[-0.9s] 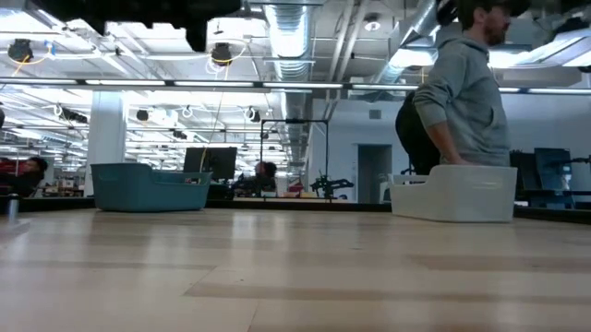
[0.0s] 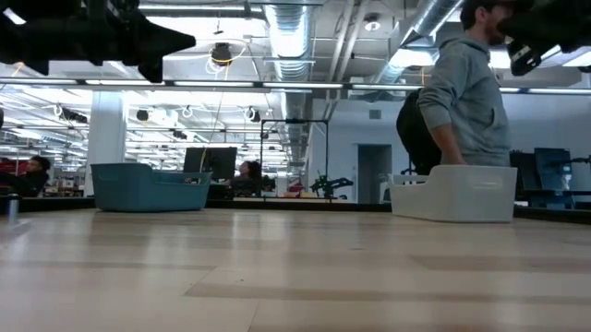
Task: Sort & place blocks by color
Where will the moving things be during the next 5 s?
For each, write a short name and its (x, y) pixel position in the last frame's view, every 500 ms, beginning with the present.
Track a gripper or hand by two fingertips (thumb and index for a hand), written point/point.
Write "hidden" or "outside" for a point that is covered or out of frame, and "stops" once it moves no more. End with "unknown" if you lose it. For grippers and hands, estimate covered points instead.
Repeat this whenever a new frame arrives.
hand on the left: outside outside (442, 90)/(449, 100) (376, 66)/(357, 69) (367, 70)/(353, 77) outside outside outside outside outside outside
robot's left gripper: (198, 40)/(198, 40) (179, 54)/(179, 54) (165, 59)/(165, 59) (158, 68)/(158, 68) (158, 76)/(158, 76) (160, 80)/(160, 80) (156, 87)/(156, 87) (148, 60)/(147, 59) (151, 68)/(151, 68) (152, 69)/(152, 69) (155, 73)/(155, 73)
robot's right gripper: (503, 17)/(503, 17) (496, 37)/(495, 38) (491, 36)/(491, 36) (489, 57)/(489, 57) (489, 70)/(489, 70) (490, 71)/(488, 72) (490, 86)/(489, 87) (499, 60)/(499, 60) (490, 67)/(489, 68) stops

